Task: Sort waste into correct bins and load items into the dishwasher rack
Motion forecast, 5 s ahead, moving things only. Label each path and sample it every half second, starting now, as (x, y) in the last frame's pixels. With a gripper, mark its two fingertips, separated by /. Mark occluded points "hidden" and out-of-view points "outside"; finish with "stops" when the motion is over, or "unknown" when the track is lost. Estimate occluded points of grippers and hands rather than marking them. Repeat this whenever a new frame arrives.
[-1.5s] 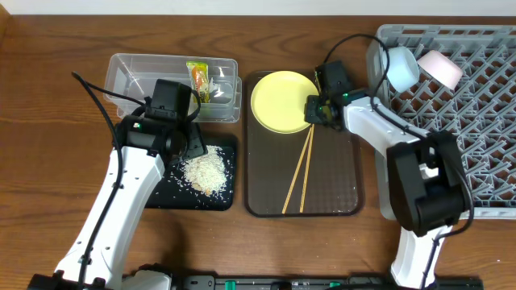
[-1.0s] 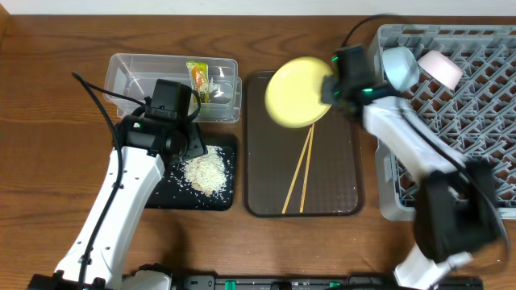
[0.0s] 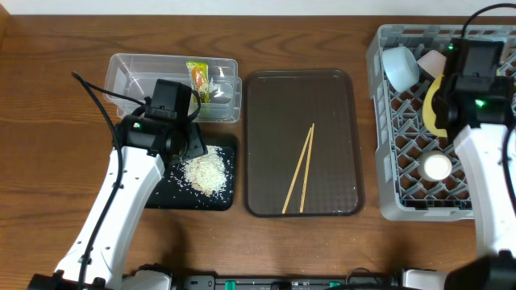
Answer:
yellow plate: (442, 103) (439, 107) (436, 111) (433, 115) stops
wooden chopstick: (307, 168) (307, 168) (307, 168) (307, 168) (320, 164) (354, 140) (396, 122) (398, 152) (398, 158) stops
wooden chopstick: (298, 170) (298, 170) (298, 170) (298, 170) (298, 170) (298, 170) (298, 170) (298, 170) (298, 170) (310, 167) (369, 148)
robot's right gripper: (499, 90)/(499, 90) (459, 89)/(482, 91) (375, 101)/(407, 101) (304, 166)/(328, 164) (312, 177)/(316, 177) (351, 133)/(351, 133) (405, 130)/(409, 130) (357, 120)/(378, 119) (295, 156)/(314, 154) (306, 165)/(307, 165) (387, 115)/(387, 115)

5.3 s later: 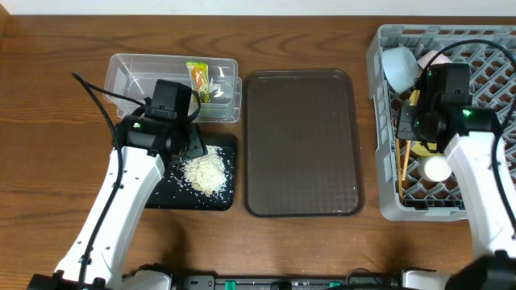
wooden chopstick: (410, 135) (401, 146) (396, 151) stops
robot's left gripper: (167, 152)/(195, 145) (164, 152)/(198, 143) (160, 166)/(197, 161) (148, 180)/(192, 176) (145, 182)/(189, 178) (145, 182)/(189, 178) (145, 182)/(190, 178) (145, 182)/(190, 179) (145, 182)/(190, 179) (145, 182)/(190, 179) (145, 187)/(189, 183)
robot's right gripper: (411, 125)/(411, 125) (393, 104)/(418, 105) (375, 140)/(403, 144) (378, 165)/(423, 168) (378, 170)/(423, 173) (378, 170)/(423, 173) (379, 173)/(424, 177) (383, 163)/(431, 161) (377, 163)/(422, 161) stops

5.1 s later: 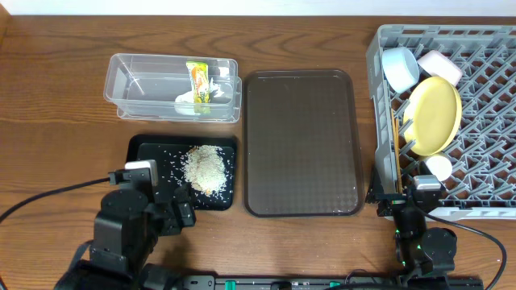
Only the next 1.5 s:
robot's left gripper: (142, 189)/(187, 186) (137, 174)/(177, 165) (140, 167)/(181, 163) (142, 166)/(182, 163)

